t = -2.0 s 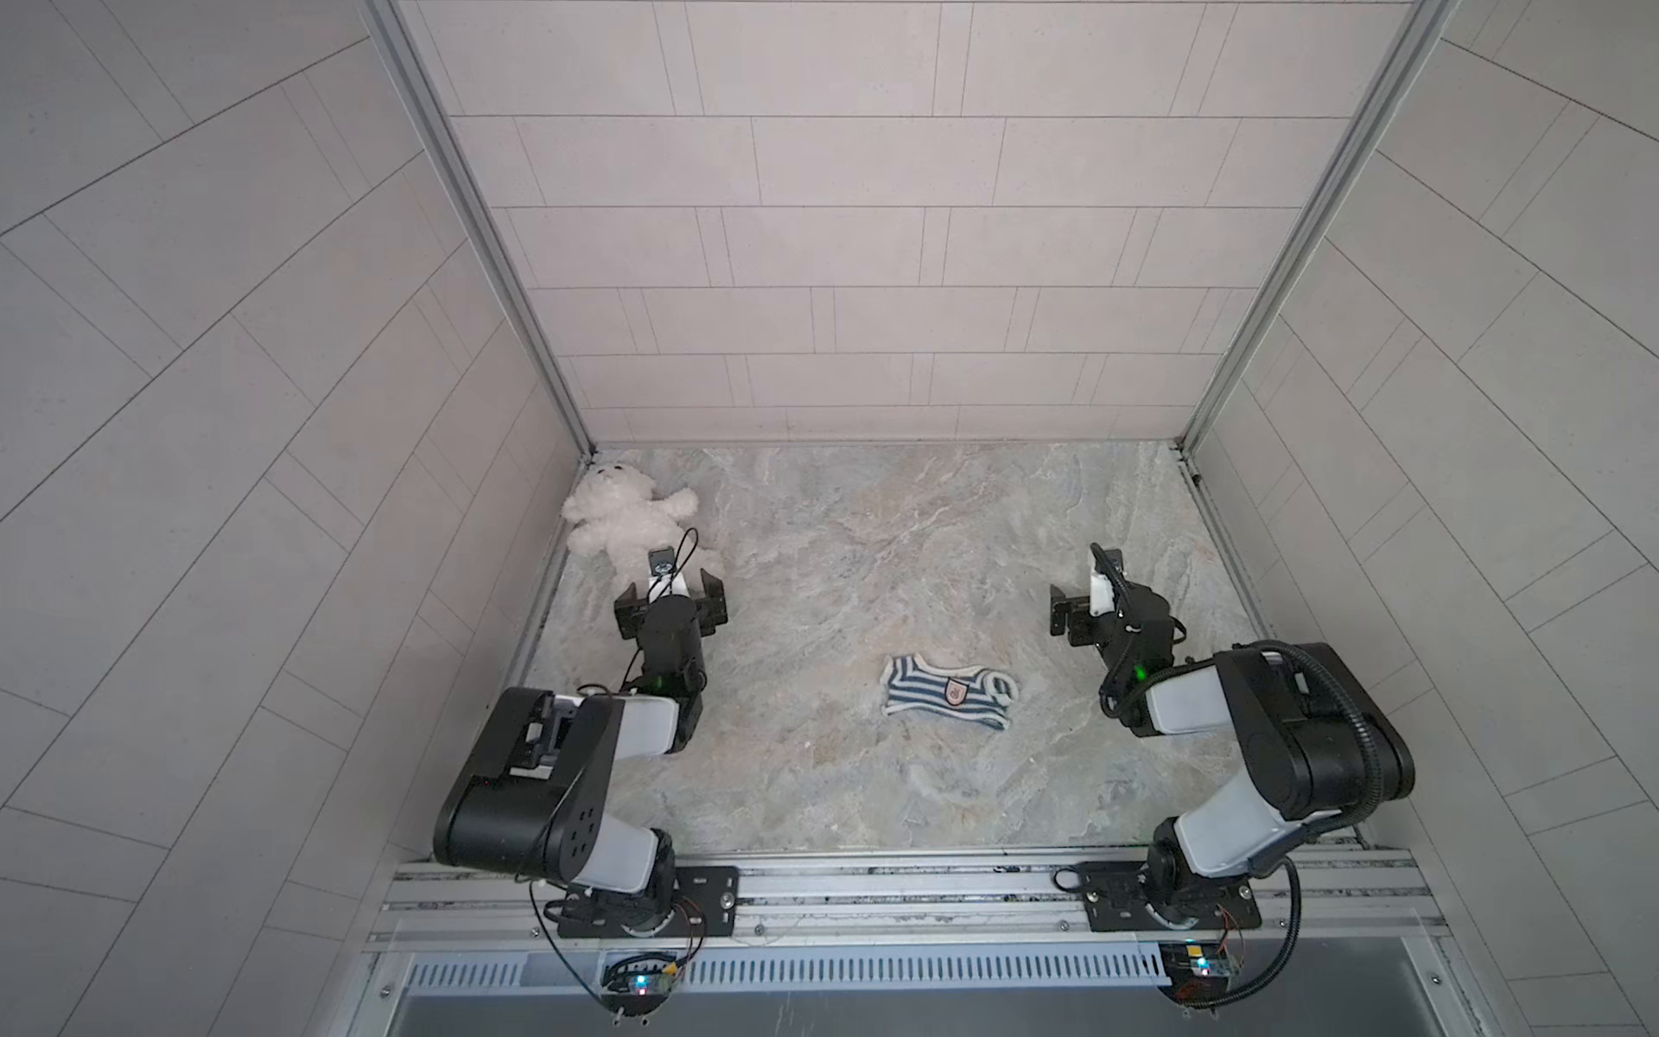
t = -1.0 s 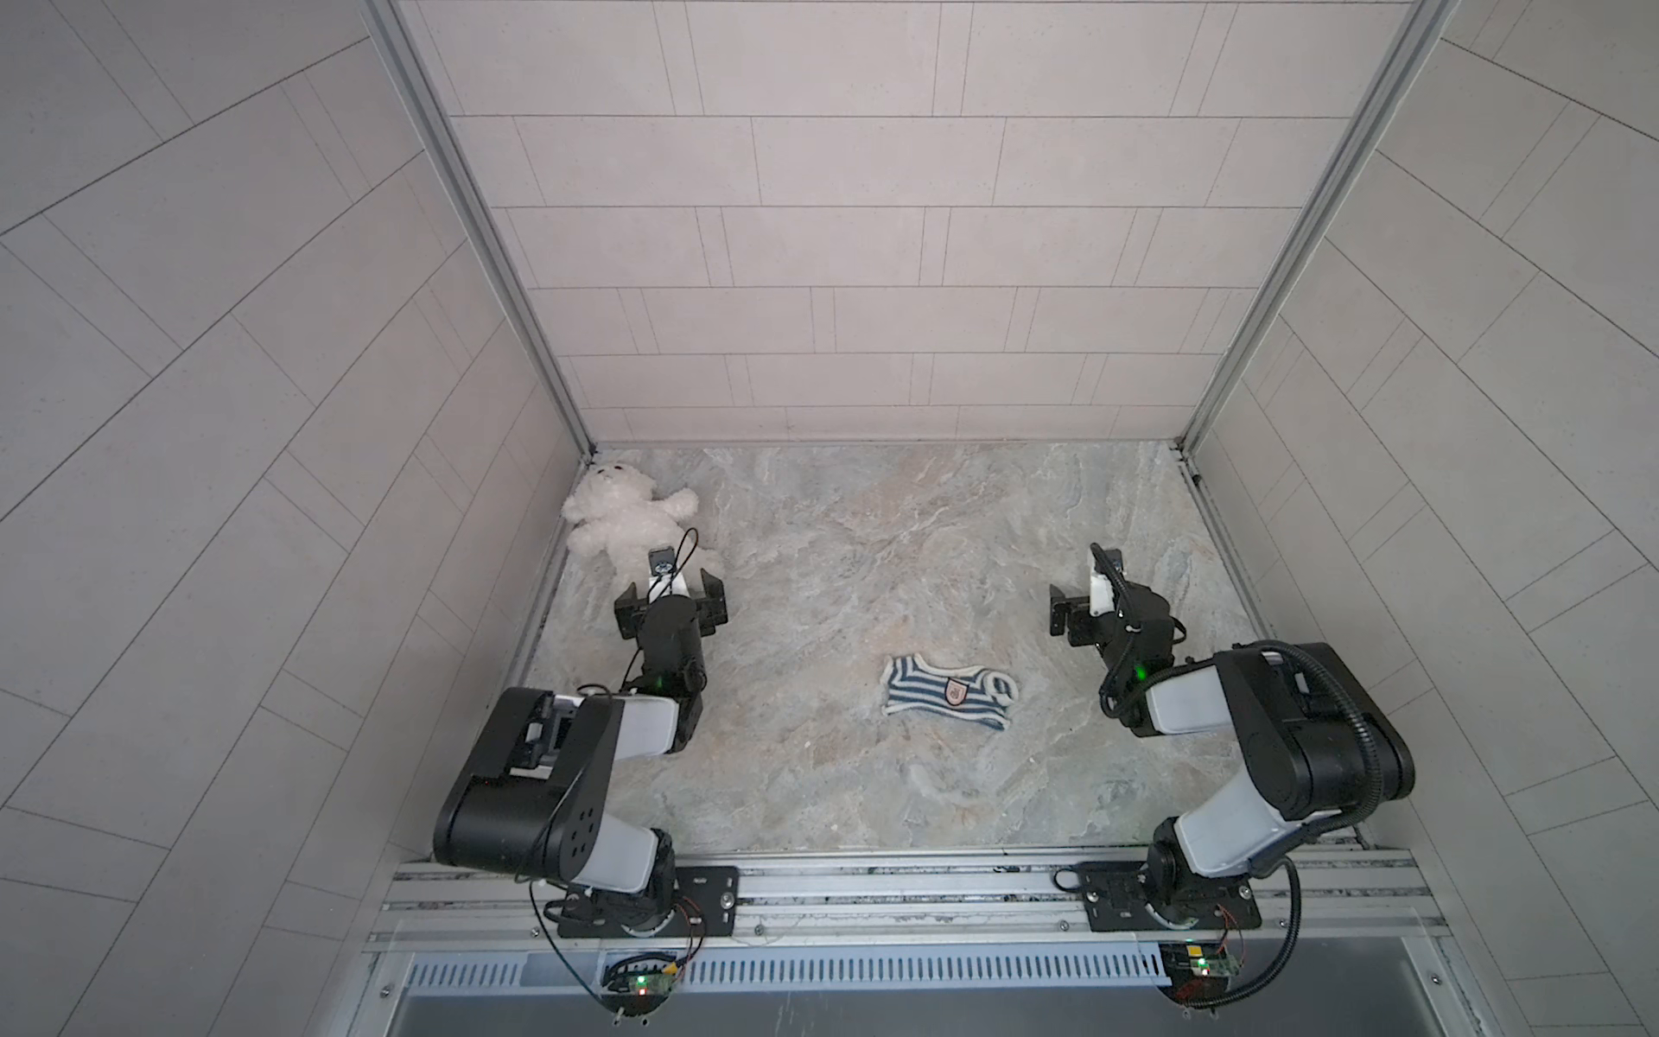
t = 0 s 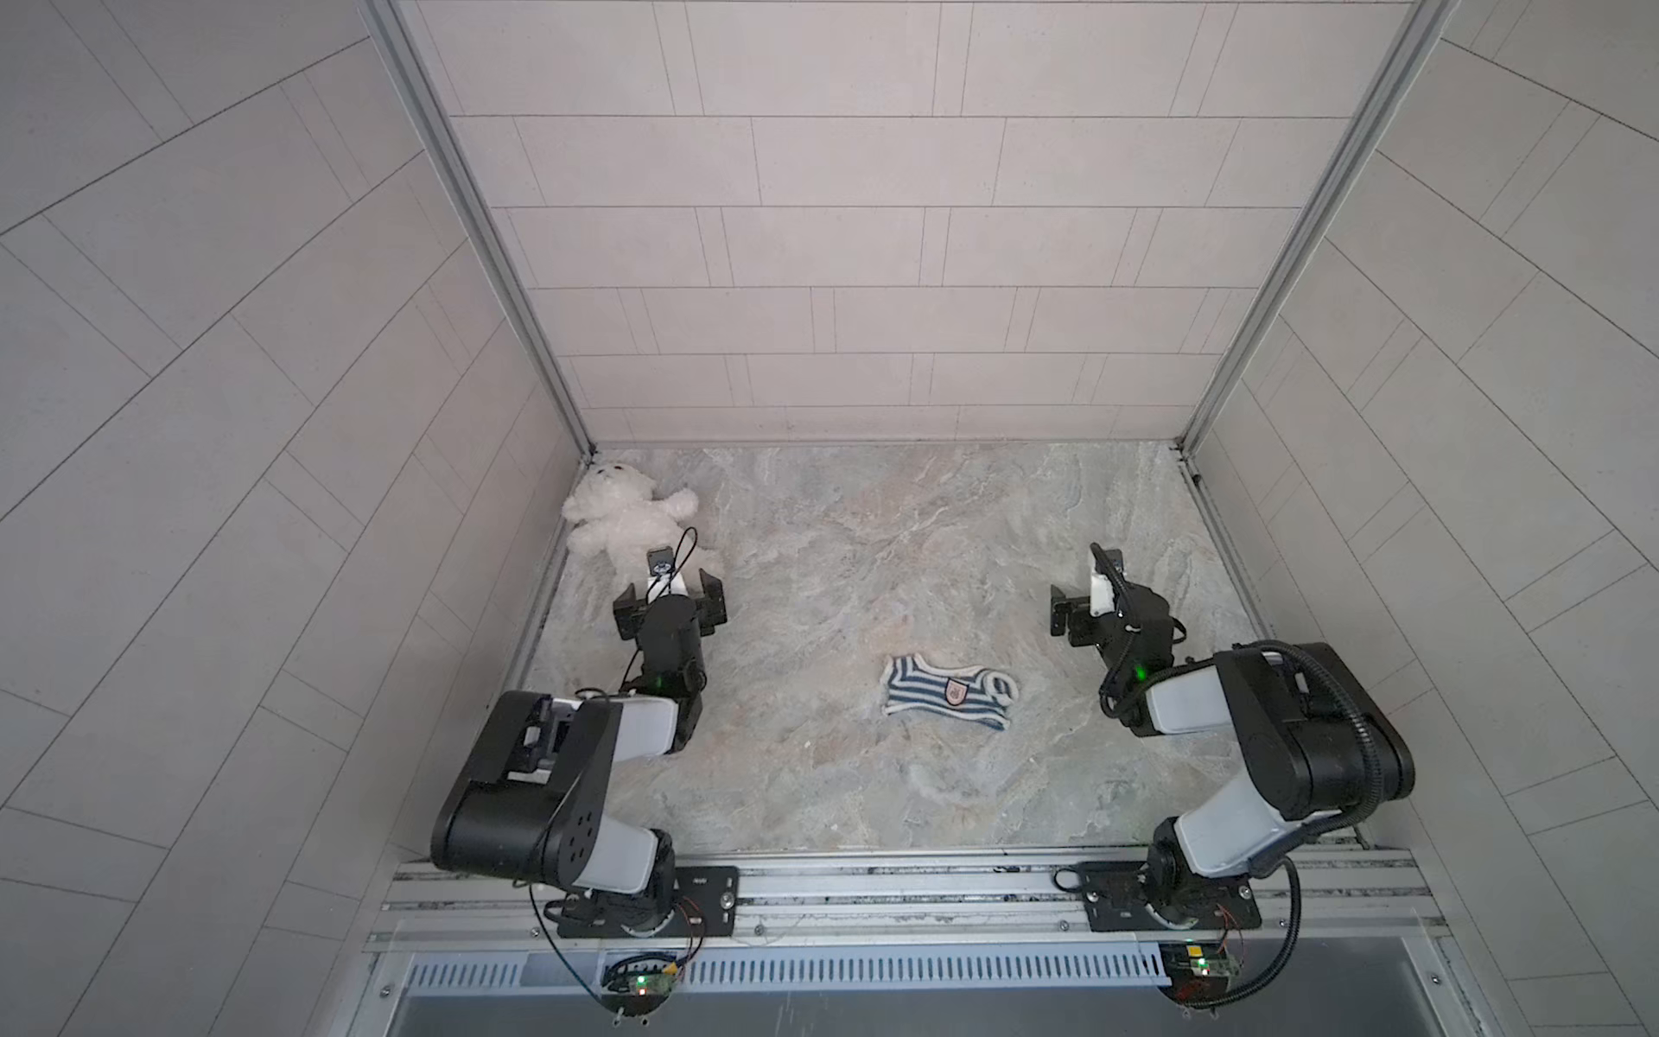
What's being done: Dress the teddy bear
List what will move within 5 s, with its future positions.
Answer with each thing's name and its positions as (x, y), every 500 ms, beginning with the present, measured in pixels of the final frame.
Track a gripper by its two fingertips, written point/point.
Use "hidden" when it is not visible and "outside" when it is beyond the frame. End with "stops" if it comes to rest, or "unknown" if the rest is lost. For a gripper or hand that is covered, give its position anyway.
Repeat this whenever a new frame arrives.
white teddy bear: (640, 534) (640, 534) (640, 534) (640, 534) (638, 535) (640, 547) (702, 588) (765, 651) (767, 656) (787, 663) (794, 674)
left gripper: (630, 583)/(705, 570) (617, 565)/(700, 547) (630, 482)/(705, 474) (633, 505)/(702, 497) (637, 528)/(696, 521) (656, 557)/(691, 552) (708, 604)/(739, 604) (770, 682)/(796, 692) (778, 622)/(788, 653) (794, 635)/(801, 662) (789, 663)/(795, 682)
right gripper: (1052, 588)/(1052, 630) (1071, 570)/(1068, 617) (1037, 570)/(1040, 614) (1004, 589)/(1018, 633) (983, 599)/(1006, 646) (1007, 581)/(1030, 639) (1011, 581)/(1037, 643) (982, 609)/(1006, 656) (959, 651)/(982, 690) (947, 663)/(967, 697) (935, 663)/(954, 693)

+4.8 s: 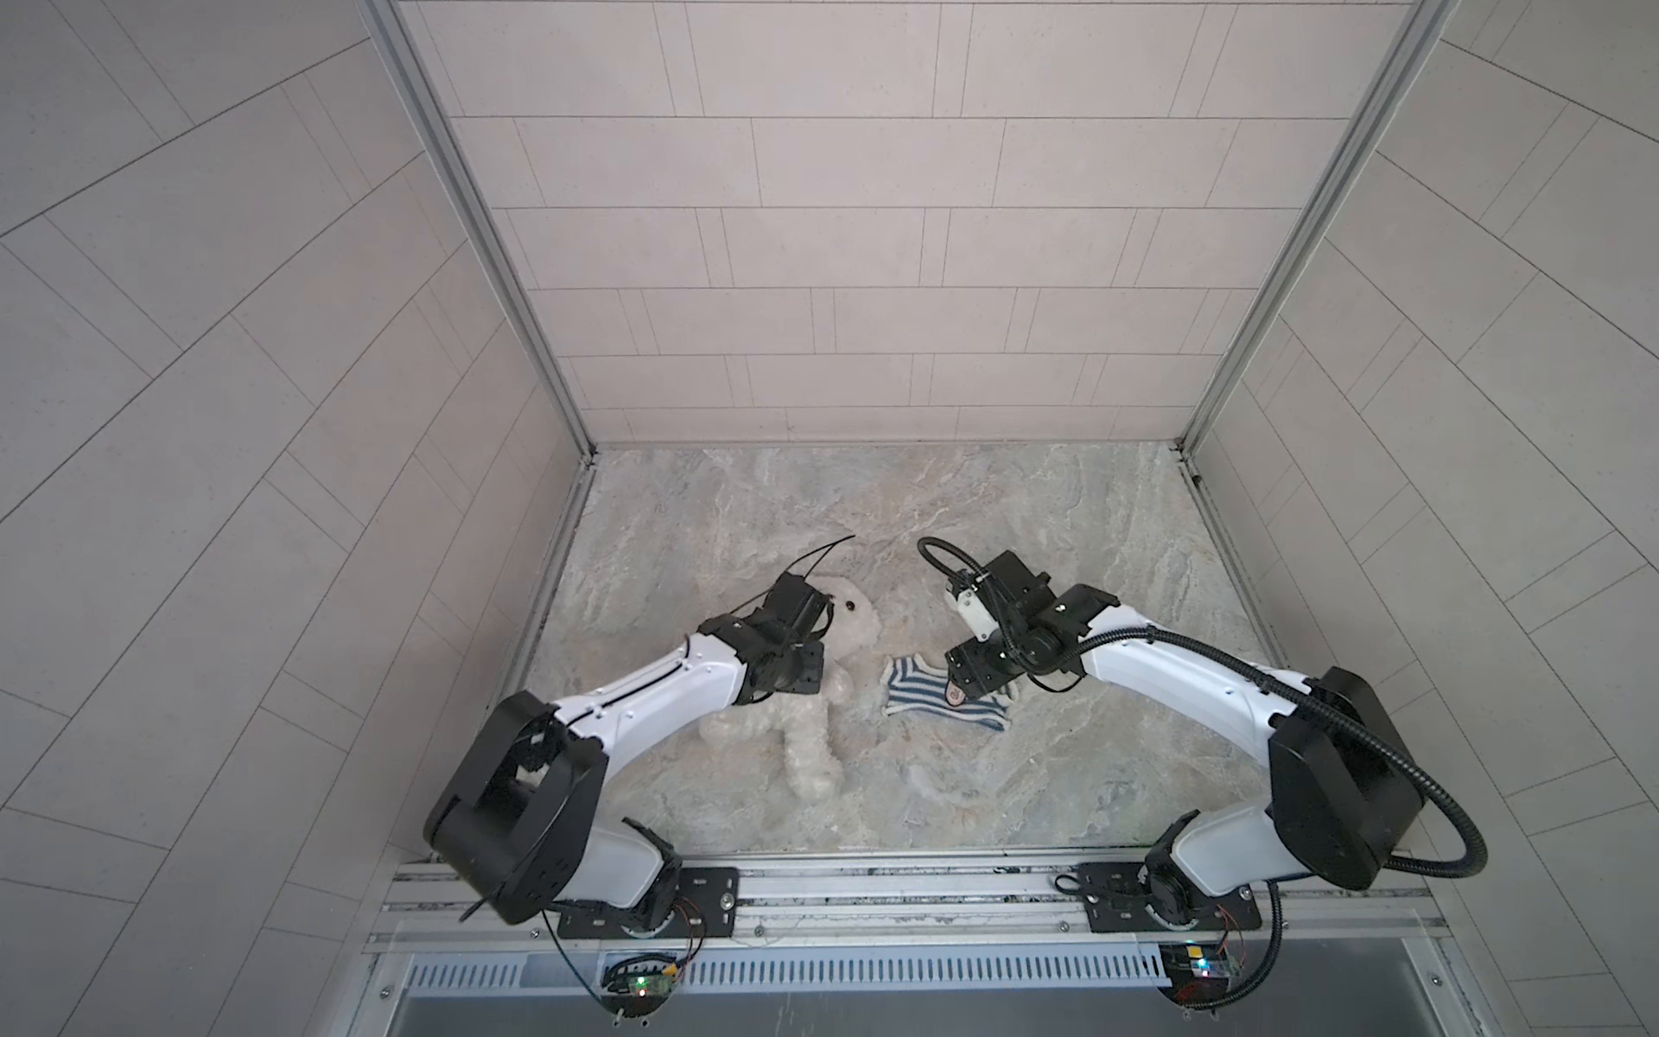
white teddy bear: (806, 674) (775, 674) (762, 679) (764, 683) (781, 697) (787, 704) (785, 705) (796, 712) (807, 718) (832, 738) (851, 737)
blue and white striped sweater: (949, 690) (949, 690) (947, 688) (951, 676) (954, 667) (954, 666) (954, 666) (953, 664) (952, 662) (937, 661) (926, 644)
left gripper: (804, 658)/(809, 679) (767, 670)/(775, 687) (752, 680)/(762, 696) (752, 684)/(764, 700) (768, 695)/(779, 711) (774, 701)/(784, 716) (772, 703)/(783, 716) (784, 707)/(794, 719) (796, 711)/(804, 722) (820, 728)/(827, 739) (838, 726)/(846, 737)
right gripper: (949, 666)/(967, 697) (915, 659)/(934, 686) (902, 654)/(917, 676) (918, 639)/(928, 654) (932, 625)/(939, 638) (926, 643)/(936, 658) (915, 671)/(928, 690) (919, 662)/(933, 681) (924, 652)/(939, 672) stops

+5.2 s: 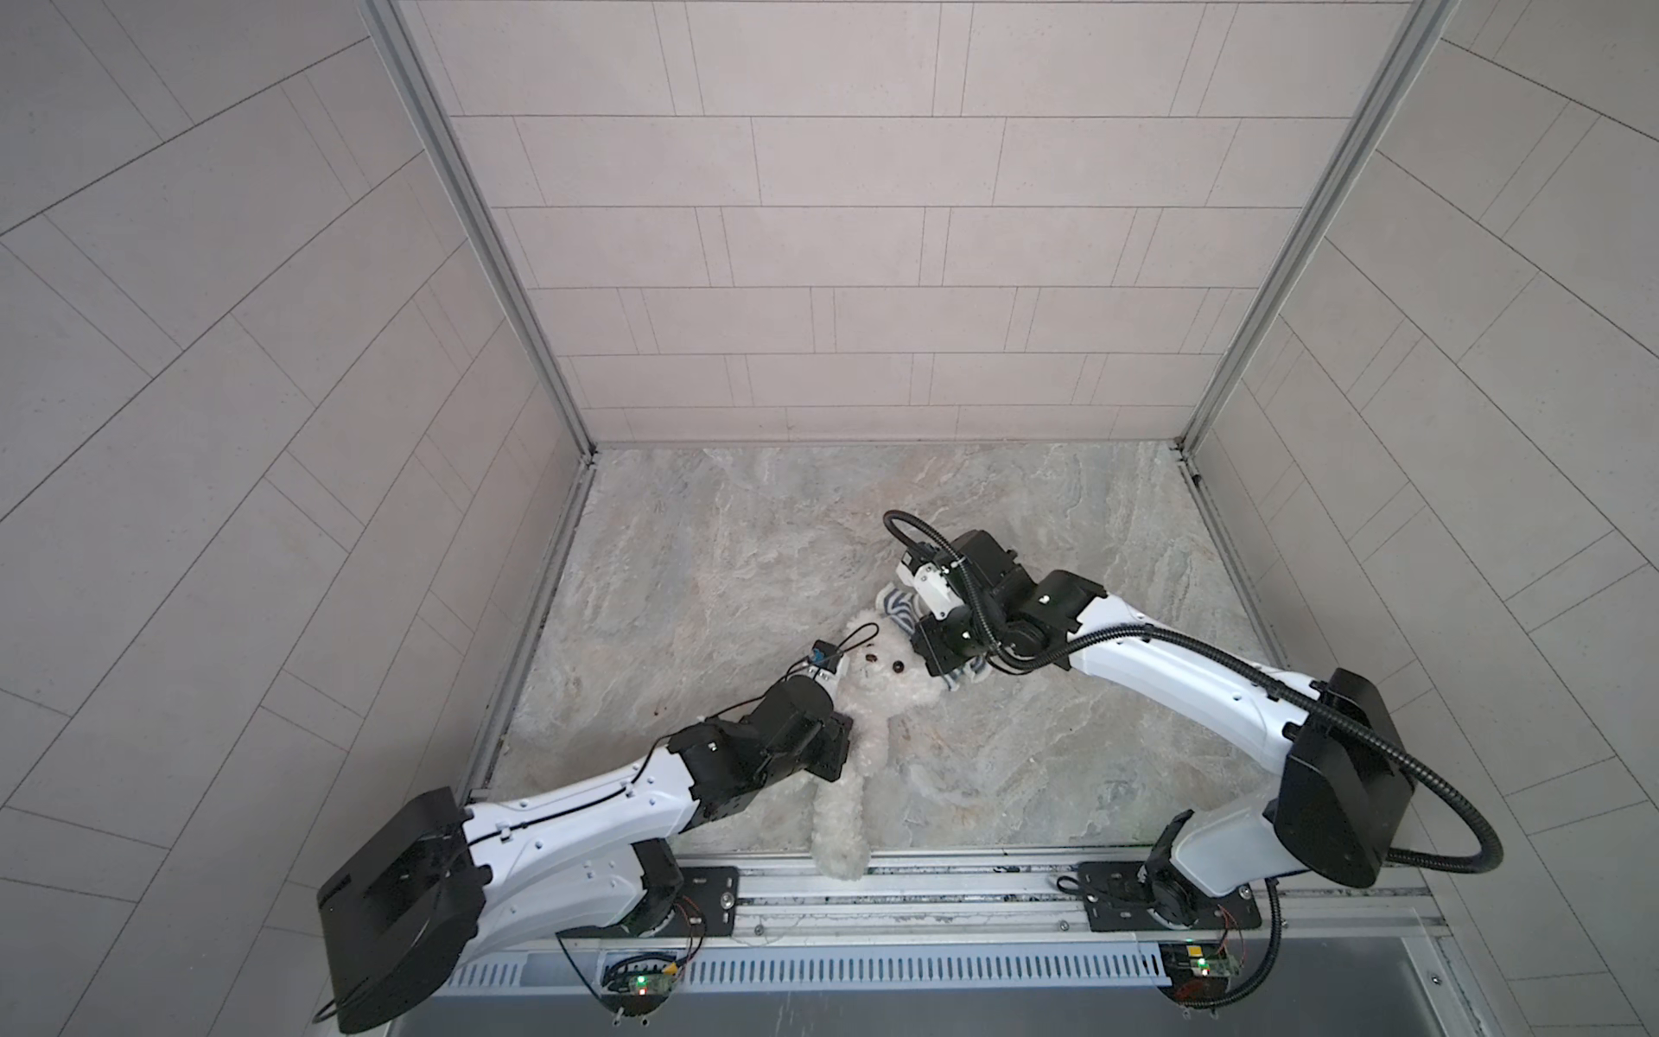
white teddy bear: (855, 728) (850, 705) (858, 679) stops
blue and white striped sweater: (925, 633) (923, 627) (900, 620) (898, 622) (894, 617) (892, 607) (886, 601) (879, 599) (881, 603) (889, 611) (900, 620)
left gripper: (842, 718)/(850, 728) (837, 700)/(845, 708) (842, 682)/(850, 687) (841, 685)/(847, 691) (846, 690)/(853, 695) (848, 690)/(855, 695) (842, 680)/(848, 691) (835, 679)/(840, 692) (839, 686)/(844, 692) stops
right gripper: (918, 643)/(931, 666) (889, 638)/(905, 653) (840, 630)/(848, 638) (844, 630)/(852, 638) (829, 651)/(837, 662) (827, 653)/(835, 664) (814, 664)/(822, 675) (806, 677)/(814, 687) (873, 614)/(864, 646) (963, 590)/(948, 609) (910, 600)/(908, 610)

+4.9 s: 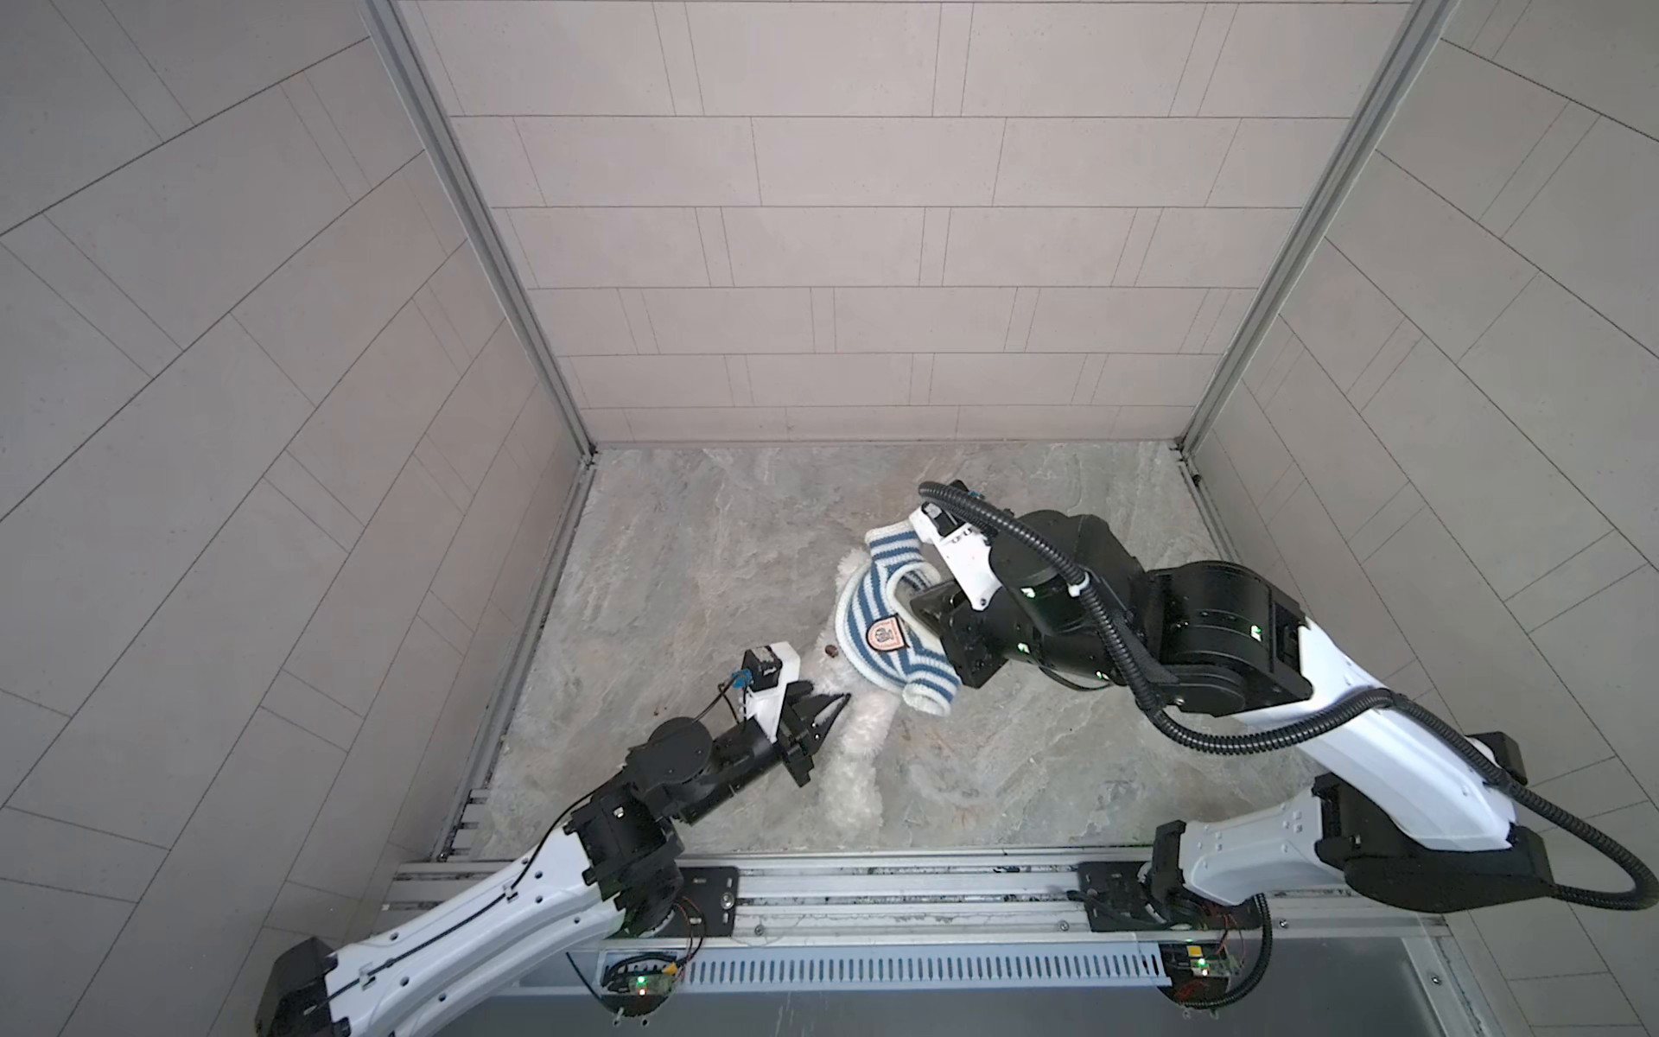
white teddy bear: (866, 679) (866, 679) (860, 681) (852, 686) (853, 688) (880, 675) (931, 645) stops
blue and white striped sweater: (900, 620) (900, 620) (886, 623) (872, 630) (874, 637) (903, 632) (950, 618) (946, 630) (941, 642) (943, 650) (934, 663)
left gripper: (848, 692)/(853, 697) (846, 692)/(851, 697) (845, 696)/(850, 701) (843, 701)/(848, 706) (840, 703)/(845, 708) (827, 691)/(846, 709) (817, 664)/(858, 701) (849, 650)/(872, 673) (882, 636)/(886, 645) stops
right gripper: (912, 599)/(910, 609) (904, 603)/(902, 613) (887, 606)/(884, 616) (872, 614)/(871, 630) (875, 617)/(875, 632) (906, 609)/(906, 621) (954, 598)/(952, 609) (946, 611)/(945, 623) (939, 624)/(939, 637) (941, 634)/(941, 647) (934, 645)/(934, 658)

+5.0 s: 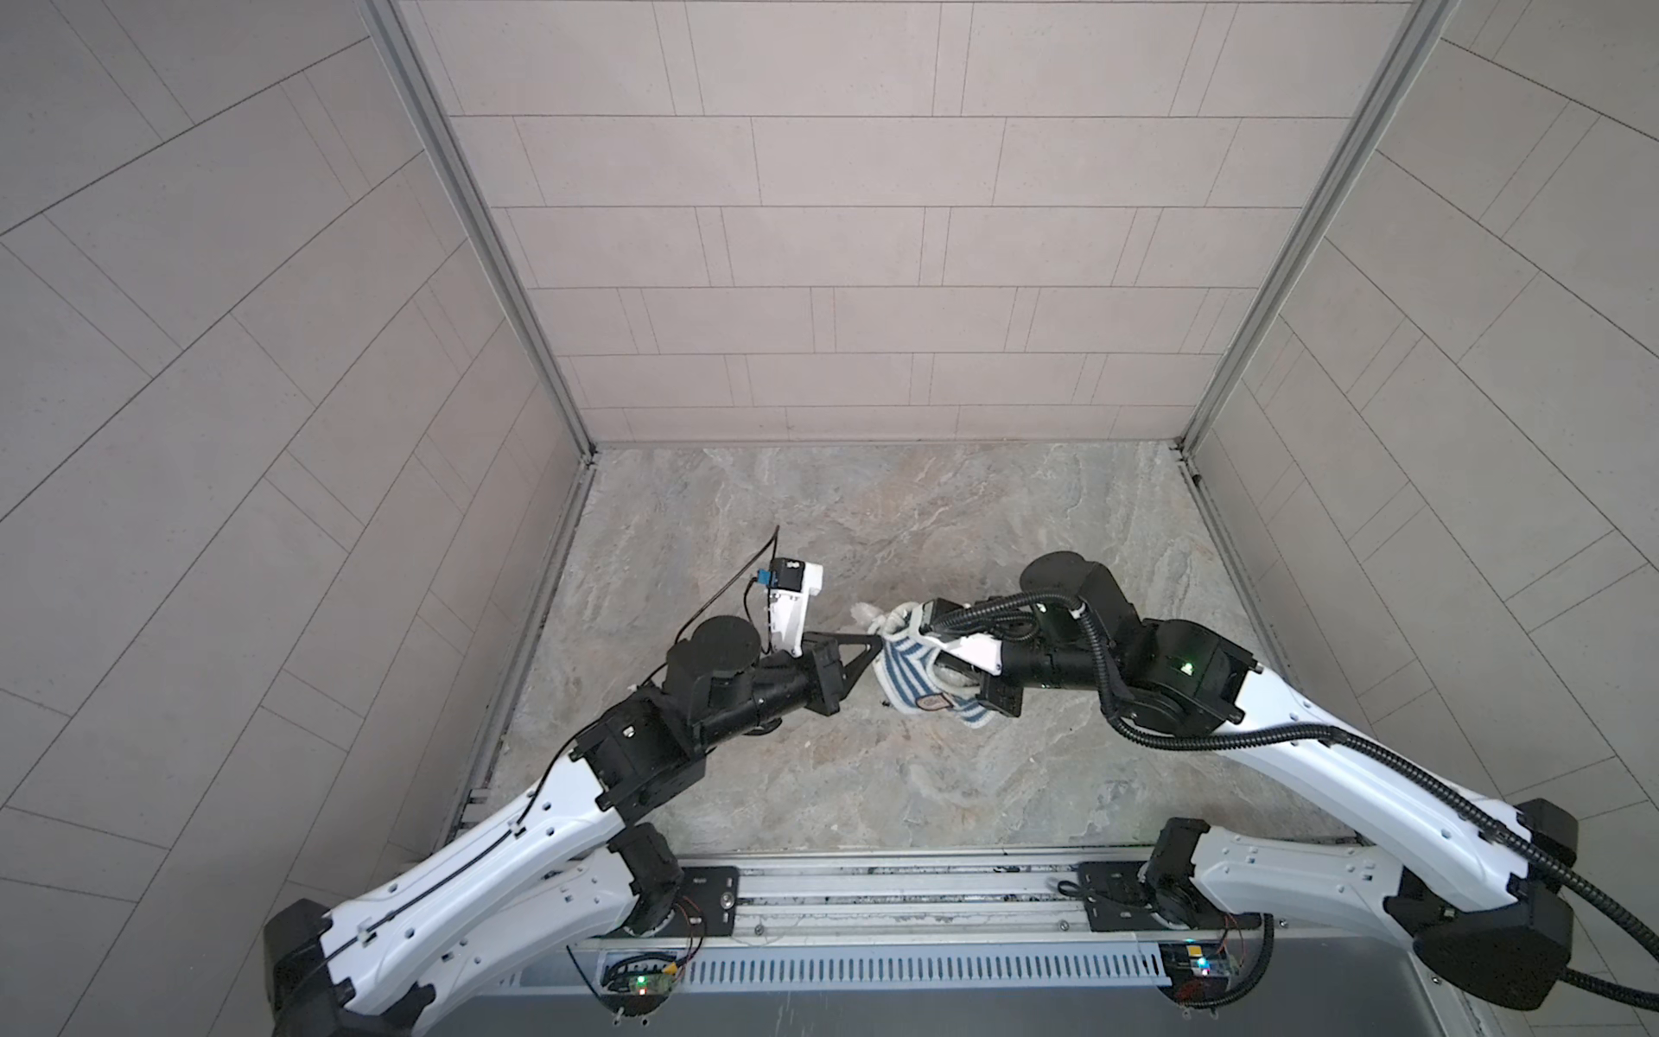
white teddy bear: (928, 653) (920, 664) (920, 666) (923, 669) (925, 672) (927, 675) (928, 678) (929, 682) (935, 692) (938, 696) (927, 680)
blue and white striped sweater: (933, 664) (918, 666) (920, 674) (925, 679) (926, 681) (927, 683) (931, 684) (937, 688) (943, 703) (946, 709) (935, 686)
left gripper: (881, 635)/(884, 643) (853, 625)/(855, 633) (853, 661)/(855, 669) (871, 669)/(874, 677) (871, 675)/(874, 684) (871, 681)/(874, 691) (844, 683)/(859, 704) (844, 665)/(872, 709) (899, 656)/(921, 702) (914, 663)/(934, 701) (904, 652)/(917, 678)
right gripper: (933, 646)/(933, 658) (933, 658)/(936, 669) (943, 658)/(943, 669) (949, 656)/(943, 666) (955, 652)/(949, 664) (961, 648)/(954, 662) (960, 646)/(956, 658) (949, 651)/(950, 660) (950, 665)/(952, 676) (952, 671)/(955, 682) (984, 652)/(976, 675)

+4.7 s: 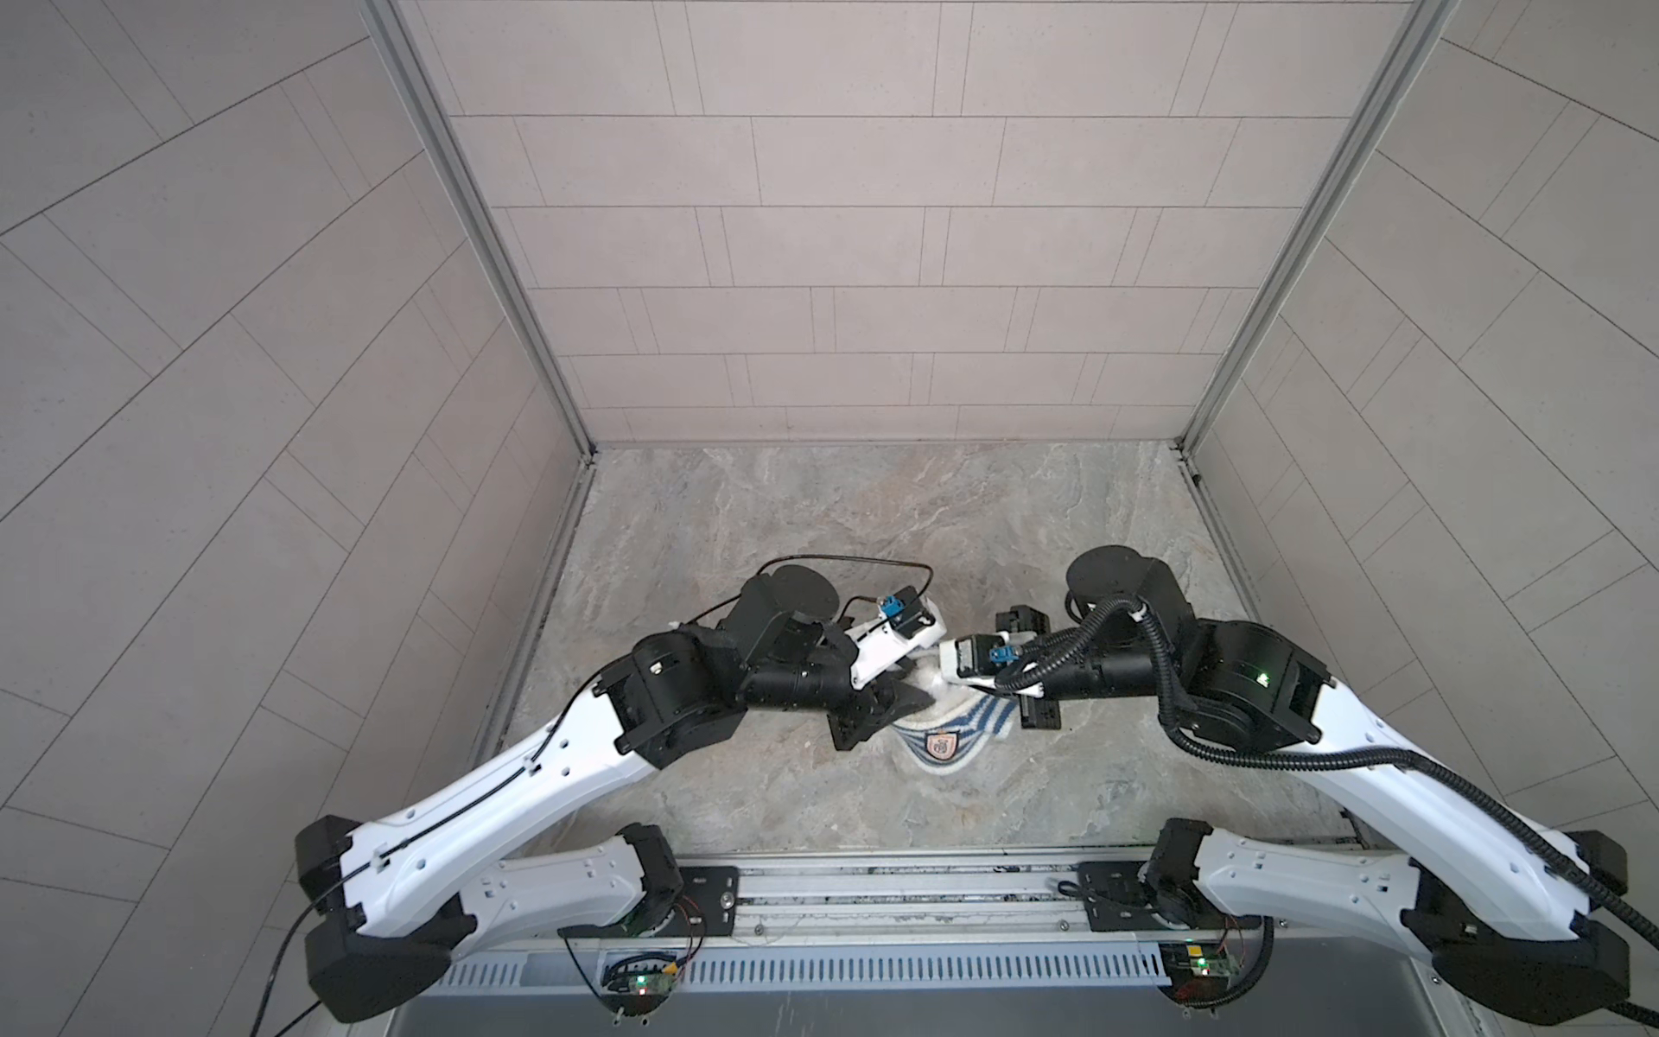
white teddy bear: (938, 695) (919, 670) (906, 654) (902, 651) (902, 651) (897, 651) (889, 651) (881, 651) (881, 627) (886, 593) (889, 585)
blue and white striped sweater: (946, 708) (928, 672) (915, 648) (910, 643) (910, 643) (903, 646) (891, 651) (879, 656) (887, 634) (893, 599) (897, 592)
left gripper: (918, 664)/(936, 700) (895, 644)/(905, 663) (881, 632)/(886, 639) (879, 630)/(884, 635) (879, 632)/(884, 637) (876, 637)/(881, 643) (871, 644)/(876, 651) (866, 651)/(871, 658) (855, 605)/(860, 613) (857, 567)/(864, 573) (861, 561)/(868, 566)
right gripper: (951, 671)/(954, 682) (1006, 639)/(991, 670) (1016, 627)/(994, 662) (961, 645)/(948, 658) (951, 642)/(942, 653) (946, 641)/(941, 649) (941, 638)/(937, 646) (936, 635)/(933, 643) (940, 631)/(931, 645) (947, 644)/(924, 670) (936, 637)/(916, 659)

